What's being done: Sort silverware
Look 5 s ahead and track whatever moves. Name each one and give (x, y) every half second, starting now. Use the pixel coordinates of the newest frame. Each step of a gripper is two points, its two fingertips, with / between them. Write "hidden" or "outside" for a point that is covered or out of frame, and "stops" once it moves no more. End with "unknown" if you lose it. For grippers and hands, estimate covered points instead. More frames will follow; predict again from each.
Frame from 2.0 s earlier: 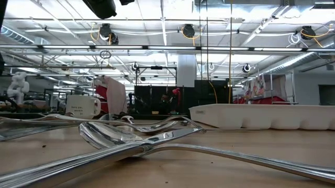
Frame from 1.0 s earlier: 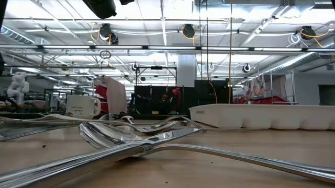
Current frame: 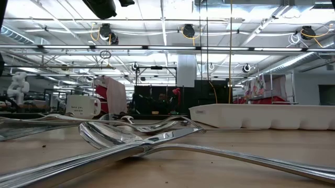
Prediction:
silver fork: hidden hidden hidden hidden hidden hidden (210, 10) (208, 32) (219, 53) (241, 76) (262, 95)
robot's right gripper: outside outside outside outside outside outside (212, 3)/(212, 3) (209, 22)/(209, 22) (217, 43)/(217, 43) (237, 68)/(237, 68) (257, 83)/(257, 83)

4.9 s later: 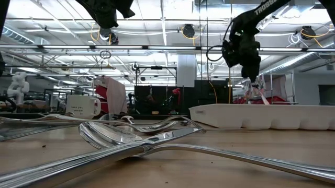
silver fork: (261, 95) (267, 97) (288, 97) (308, 97) (312, 99) (300, 104) (289, 106) hidden hidden hidden hidden
robot's left gripper: outside outside outside outside outside outside outside outside outside outside (168, 13)/(169, 1)
robot's right gripper: (254, 82)/(254, 82) (261, 84)/(261, 84) (270, 76)/(270, 76) (299, 84)/(299, 84) (301, 86)/(301, 86) (289, 97)/(289, 97) (272, 101)/(272, 101) (274, 104)/(274, 104) (273, 103)/(273, 105) (250, 86)/(250, 87) (229, 26)/(228, 28)

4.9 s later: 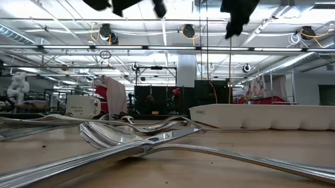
robot's left gripper: outside (114, 50)/(120, 43) (73, 74)/(75, 64) (62, 103)/(72, 90) (62, 119)/(78, 104) (58, 124)/(72, 103) (58, 126)/(72, 103) (64, 123)/(77, 98) (67, 131)/(80, 104) (65, 125)/(71, 112) (70, 119)/(71, 118)
robot's right gripper: (227, 36)/(226, 38) (235, 5)/(234, 8) outside/(234, 1) outside stops

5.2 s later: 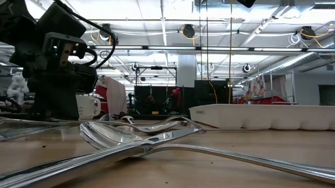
silver spoon: (125, 125) (125, 125) (125, 125) (124, 125) (124, 125) (123, 125) (123, 125) (123, 125) (123, 125) (118, 124) (110, 124)
robot's left gripper: (73, 119)/(73, 118) (56, 130)/(63, 112) (54, 126)/(59, 111) (61, 125)/(64, 116) (55, 128)/(60, 110) (59, 129)/(65, 107) (59, 132)/(66, 111) (67, 123)/(72, 102) (43, 122)/(46, 99) (20, 123)/(18, 102) (23, 123)/(25, 104)
robot's right gripper: outside outside outside outside outside outside outside/(237, 1) (203, 13)/(200, 18) (162, 26)/(157, 31) (130, 70)/(127, 73) (128, 124)/(121, 125)

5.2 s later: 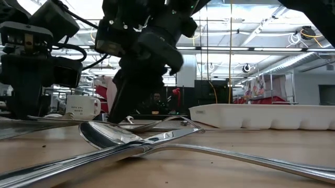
silver spoon: (106, 124) (105, 124) (105, 124) (110, 123) (143, 94) (190, 58) (257, 74) (265, 91) hidden hidden hidden
robot's left gripper: (28, 124)/(27, 106) (36, 128)/(34, 113) (39, 129)/(38, 115) (42, 129)/(41, 116) (44, 129)/(43, 116) (43, 130)/(42, 117) (46, 129)/(47, 117) (58, 127)/(62, 116) (66, 125)/(71, 114) (65, 125)/(71, 114) (69, 125)/(74, 114)
robot's right gripper: (115, 121)/(112, 122) (110, 113)/(110, 116) (104, 122)/(106, 124) (121, 138)/(121, 138) (143, 108)/(143, 108) (197, 56)/(197, 56) (269, 66)/(269, 66) (263, 85)/(263, 85) (252, 99)/(252, 99) (256, 111)/(256, 111) (257, 111)/(252, 111)

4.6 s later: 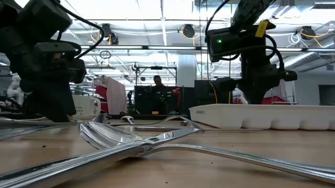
silver spoon: hidden hidden hidden hidden hidden hidden (333, 139) (330, 109) (303, 40) (215, 2) (212, 1)
robot's left gripper: (66, 125)/(72, 114) (69, 125)/(74, 114) (91, 102)/(96, 85) (126, 37)/(125, 13) (131, 35)/(130, 12) (131, 36)/(130, 13) (128, 45)/(128, 23) (131, 40)/(131, 18) (137, 28)/(132, 12) (152, 9)/outside (149, 12)/(143, 5)
robot's right gripper: (256, 111)/(255, 111) (257, 110)/(250, 111) (232, 90)/(226, 86) (270, 49)/(265, 52) outside outside outside outside outside outside outside

